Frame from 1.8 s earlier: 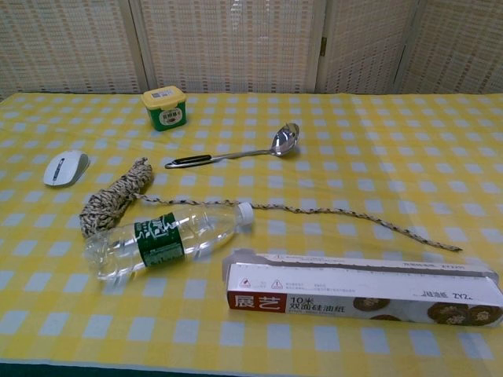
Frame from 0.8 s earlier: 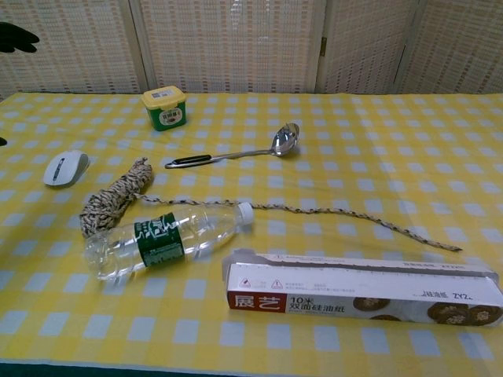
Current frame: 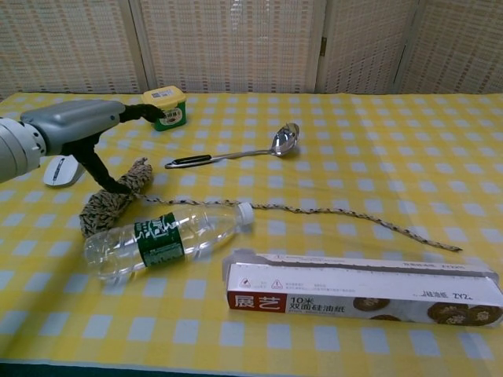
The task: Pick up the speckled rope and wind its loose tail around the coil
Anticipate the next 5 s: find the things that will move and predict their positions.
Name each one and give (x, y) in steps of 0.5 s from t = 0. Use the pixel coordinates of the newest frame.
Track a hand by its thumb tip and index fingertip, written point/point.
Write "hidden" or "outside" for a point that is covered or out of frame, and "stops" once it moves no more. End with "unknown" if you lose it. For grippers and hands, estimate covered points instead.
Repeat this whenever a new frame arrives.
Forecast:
speckled rope: (135, 198) (135, 198) (133, 196) (132, 196) (131, 199) (136, 186) (143, 166) (146, 162) (147, 166) stops
left robot hand: (130, 192)/(165, 116) (124, 207)/(156, 137) (103, 210)/(128, 156) (97, 210)/(116, 177) (99, 207)/(115, 184) (116, 191)/(123, 172) (124, 171)/(129, 151) (127, 166)/(130, 146) (128, 170)/(131, 150) stops
right robot hand: outside outside outside outside outside outside (454, 207)/(437, 169) (431, 223)/(420, 191) (412, 236)/(408, 217) (410, 236)/(409, 226) (412, 232)/(409, 228)

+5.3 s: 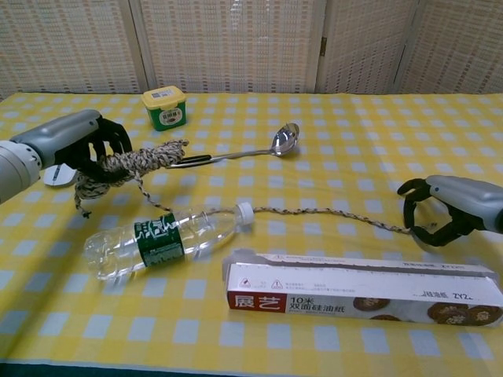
speckled rope: (146, 167) (155, 149) (178, 143) (231, 145) (263, 141) (241, 115) (210, 84) (187, 46) (178, 19) (212, 52) (242, 92)
left robot hand: (127, 173)/(130, 152) (134, 152)/(138, 132) (158, 147)/(163, 124) (214, 149)/(224, 125) (263, 145)/(265, 123) (238, 121)/(234, 102) (204, 90)/(195, 76) (176, 45)/(166, 39) (147, 10)/(149, 6) (197, 56)/(197, 34) (236, 101)/(238, 73)
right robot hand: (413, 229)/(409, 227) (416, 206)/(412, 207) (389, 161)/(385, 162) (303, 79)/(298, 81) (262, 24)/(255, 29) (282, 1)/(274, 4) (324, 28)/(315, 31) (349, 81)/(341, 89) (340, 108)/(334, 115) (292, 53)/(287, 56) (253, 10)/(246, 9)

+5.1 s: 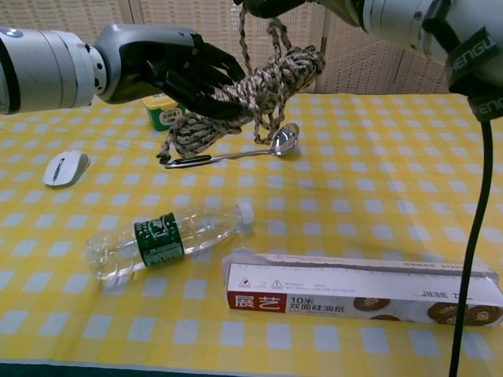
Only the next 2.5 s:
speckled rope: (247, 100) (244, 117) (213, 91) (178, 50) (157, 47) (137, 57)
left robot hand: (242, 109)/(245, 80) (240, 130)/(240, 107) (211, 97)/(201, 82) (176, 49)/(163, 37) (158, 42)/(147, 27) (136, 59)/(129, 36)
right robot hand: (246, 3)/(238, 2) (222, 0)/(215, 0) (232, 24)/(224, 33) (279, 60)/(270, 52) (311, 90)/(299, 15) (444, 115)/(427, 38)

